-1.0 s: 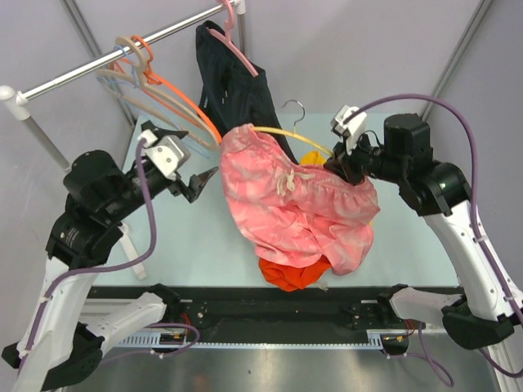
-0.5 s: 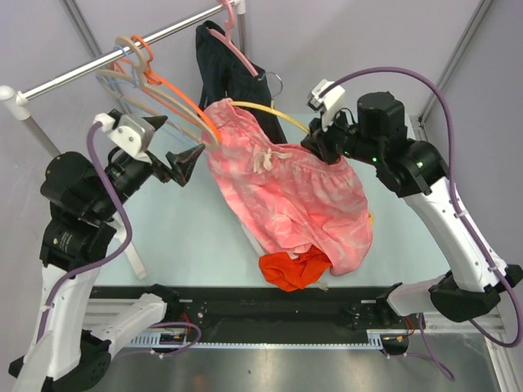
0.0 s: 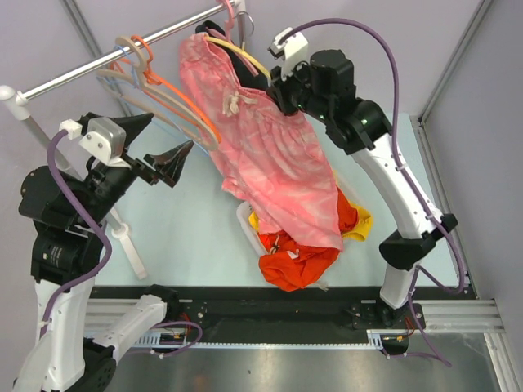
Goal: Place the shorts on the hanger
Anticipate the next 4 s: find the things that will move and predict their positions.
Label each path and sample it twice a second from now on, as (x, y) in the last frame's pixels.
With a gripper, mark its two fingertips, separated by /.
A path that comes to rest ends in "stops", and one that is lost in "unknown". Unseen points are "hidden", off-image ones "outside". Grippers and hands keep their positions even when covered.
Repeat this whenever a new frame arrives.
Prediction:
pink patterned shorts: (266, 147) (236, 141) (218, 122) (210, 114) (210, 117) (213, 120) stops
yellow hanger: (239, 52) (206, 50) (201, 41) (196, 39) (196, 47) (201, 52) (204, 56) stops
robot's left gripper: (156, 113)/(193, 138) (157, 113)/(193, 138) (157, 118)/(193, 142) (156, 122)/(192, 147) (160, 125)/(195, 149) (168, 132)/(202, 155) (166, 144)/(198, 168) (167, 198)/(193, 222) (164, 215)/(188, 238)
robot's right gripper: (269, 90)/(271, 88) (236, 85)/(238, 83) (224, 75)/(226, 73) (222, 73)/(224, 71) (216, 79)/(222, 74) (223, 51)/(239, 39) (253, 74)/(283, 46) (325, 156)/(354, 132) (348, 188)/(374, 171)

